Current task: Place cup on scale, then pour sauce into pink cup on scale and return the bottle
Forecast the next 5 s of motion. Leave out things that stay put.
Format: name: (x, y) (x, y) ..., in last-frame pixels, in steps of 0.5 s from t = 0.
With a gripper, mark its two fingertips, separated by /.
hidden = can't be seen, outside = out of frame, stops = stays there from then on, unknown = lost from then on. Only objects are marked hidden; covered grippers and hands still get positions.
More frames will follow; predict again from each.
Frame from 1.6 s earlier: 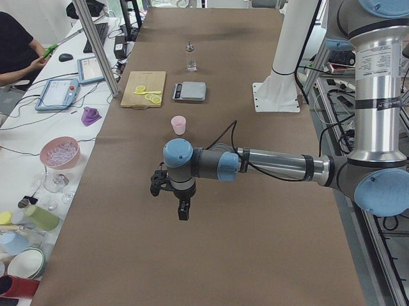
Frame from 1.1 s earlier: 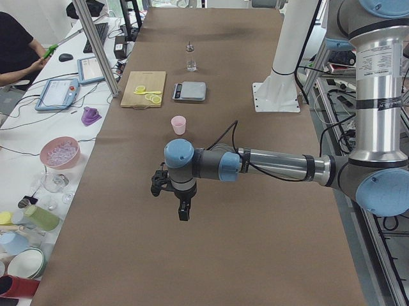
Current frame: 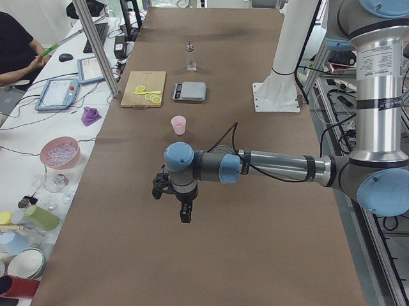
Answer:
robot's left gripper: (188, 219)/(192, 198) (188, 219)/(192, 197) (188, 218)/(191, 197) (187, 217)/(191, 196) (185, 213)/(189, 192) (172, 182)/(175, 162) (168, 143)/(168, 125) (179, 133)/(178, 119) (181, 131)/(180, 118) (178, 132)/(176, 120) (178, 133)/(177, 121)

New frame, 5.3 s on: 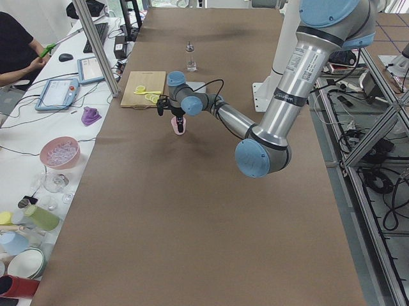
pink cup: (179, 125) (179, 125) (179, 120) (182, 102) (184, 85) (186, 76) (189, 79) (191, 81) stops
robot's left gripper: (181, 132)/(180, 122) (182, 131)/(181, 126) (180, 126)/(180, 125) (176, 111)/(176, 111) (181, 86)/(181, 85) (190, 77)/(190, 77) (193, 82)/(193, 82) (194, 84)/(194, 84) (193, 85)/(193, 85) (194, 85)/(191, 77) (192, 84)/(189, 72)

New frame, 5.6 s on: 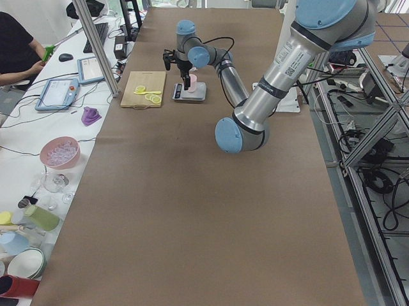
robot's left gripper: (186, 90)/(183, 78) (183, 96)/(180, 84) (180, 102)/(178, 90) (181, 110)/(179, 97) (178, 117)/(176, 105) (176, 124)/(174, 112) (176, 129)/(174, 117) stops
robot's right gripper: outside (192, 2)/outside (192, 14)/(187, 8) (195, 22)/(191, 14) (205, 33)/(201, 26) (211, 39)/(207, 32) (211, 49)/(207, 41) (208, 58)/(204, 50) (206, 59)/(202, 51) (203, 58)/(199, 50) (198, 59)/(194, 51)

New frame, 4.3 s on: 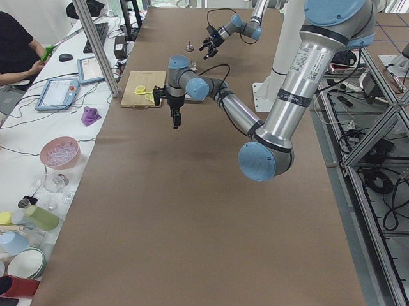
clear glass sauce bottle: (191, 59) (191, 59) (191, 59) (191, 59) (191, 59) (190, 58) (188, 57) (186, 55) stops
robot's left gripper: (175, 129)/(173, 117) (175, 129)/(173, 117) (175, 129)/(173, 118) (175, 130)/(173, 118) (175, 129)/(173, 118) (175, 130)/(173, 118) (175, 129)/(173, 118) (175, 129)/(173, 118) (173, 130)/(171, 118) (164, 146)/(167, 133) (165, 168)/(171, 154)
robot's right gripper: (204, 59)/(200, 51) (200, 59)/(196, 50) (197, 60)/(193, 51) (194, 63)/(190, 55) (192, 63)/(188, 56) (191, 64)/(188, 56) (189, 63)/(187, 58) (184, 60)/(182, 55) (179, 56)/(176, 48) (178, 54)/(175, 45) (182, 58)/(179, 49)

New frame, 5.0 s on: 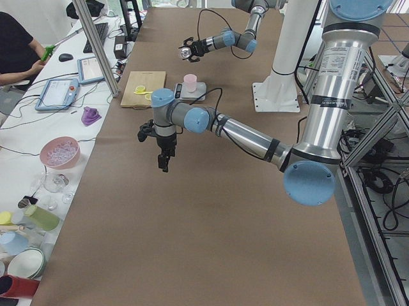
robot's left gripper: (165, 169)/(171, 154) (167, 179)/(173, 164) (166, 180)/(173, 165) (166, 181)/(172, 166) (166, 183)/(172, 168) (166, 185)/(172, 170) (166, 186)/(172, 171) (166, 186)/(172, 171) (165, 185)/(172, 170) (165, 183)/(171, 168) (163, 182)/(169, 167)

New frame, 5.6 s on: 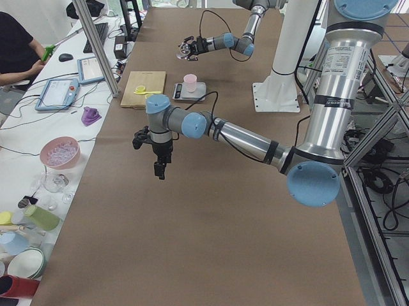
clear glass sauce bottle: (183, 51) (184, 47) (184, 42) (186, 43) (187, 43) (188, 44) (188, 46) stops
robot's right gripper: (181, 57)/(179, 47) (182, 52)/(180, 43) (182, 48)/(182, 40) (185, 45)/(184, 39) (186, 48)/(186, 42) (187, 50)/(186, 44) (187, 51)/(186, 45) (186, 52)/(186, 47) (187, 53)/(186, 46) (188, 52)/(187, 45) (191, 47)/(191, 40)

